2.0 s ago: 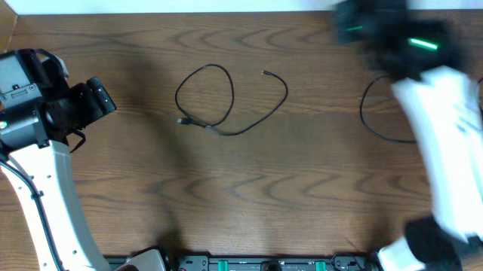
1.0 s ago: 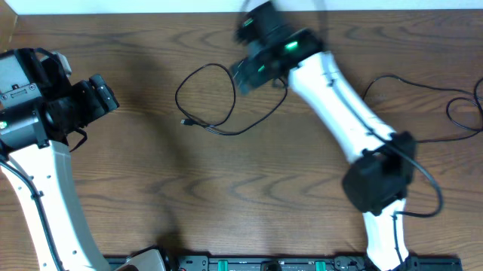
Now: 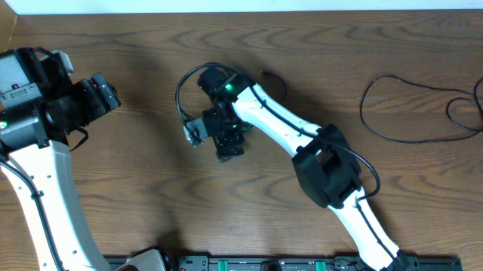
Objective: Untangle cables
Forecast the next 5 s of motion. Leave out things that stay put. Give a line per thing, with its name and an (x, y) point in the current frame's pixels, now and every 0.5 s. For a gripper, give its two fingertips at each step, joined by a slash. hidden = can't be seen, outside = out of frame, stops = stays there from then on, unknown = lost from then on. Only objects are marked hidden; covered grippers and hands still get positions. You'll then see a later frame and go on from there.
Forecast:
short black cable: (229, 103) (228, 104) (228, 105) (226, 101) (218, 90) (280, 78) (396, 77) (478, 83) (474, 104) hidden hidden
robot's left gripper: (78, 111)/(113, 91) (78, 110)/(114, 90) (78, 110)/(114, 90) (78, 110)/(114, 90) (80, 111)/(115, 91) (82, 111)/(117, 91) (86, 106)/(120, 87) (87, 106)/(121, 87) (88, 108)/(122, 89) stops
robot's right gripper: (222, 161)/(211, 131) (223, 151)/(213, 120) (216, 141)/(209, 109) (213, 138)/(212, 135) (220, 102)/(220, 102) outside (451, 5)/(451, 5) outside outside outside outside

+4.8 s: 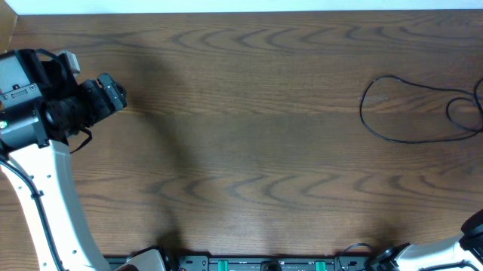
long black cable: (429, 110) (429, 110) (429, 110) (429, 110) (429, 111) (443, 115) (455, 116) (457, 114) (457, 118) stops
robot's left gripper: (89, 110)/(123, 91) (90, 112)/(123, 93) (90, 113)/(124, 94) (91, 114)/(124, 95) (92, 117)/(126, 98) (92, 117)/(126, 98) (92, 117)/(126, 98) (92, 117)/(126, 98) (92, 119)/(128, 103) (90, 109)/(125, 94) (55, 18)/(96, 6)
robot's right gripper: outside (431, 34)/(477, 39) (347, 65)/(382, 72) (342, 83)/(375, 92) (362, 92)/(362, 92) (414, 40)/(414, 40) outside outside outside (414, 16)/(462, 17) outside

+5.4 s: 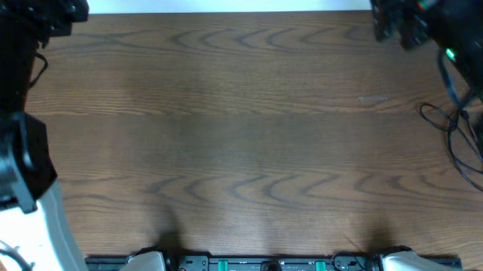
robot's left gripper: outside (19, 64)/(88, 55) (0, 112)/(75, 98) (3, 113)/(77, 99) (15, 118)/(86, 105) (23, 121)/(91, 109) (27, 124)/(95, 112) (57, 140)/(117, 134) (84, 140)/(142, 141) (128, 141)/(171, 144) (132, 150)/(172, 152)
robot's right gripper: outside (465, 78)/outside (465, 103)/outside (416, 133)/outside (393, 181)/(449, 179) (387, 198)/(441, 198) stops

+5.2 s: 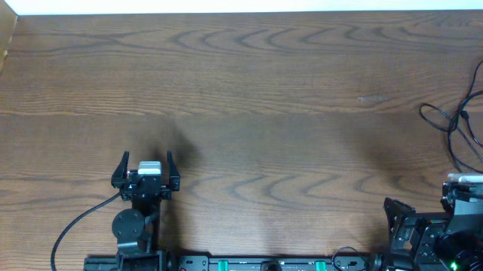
robot's right gripper: (387, 199)/(441, 199) (387, 199)/(441, 199) (387, 199)/(440, 199) (408, 137)/(473, 128) (380, 138)/(438, 126) (368, 144)/(423, 131) (361, 149)/(412, 136) (355, 152)/(399, 142) (356, 155)/(399, 146) (355, 155)/(398, 146) (367, 150)/(410, 151)

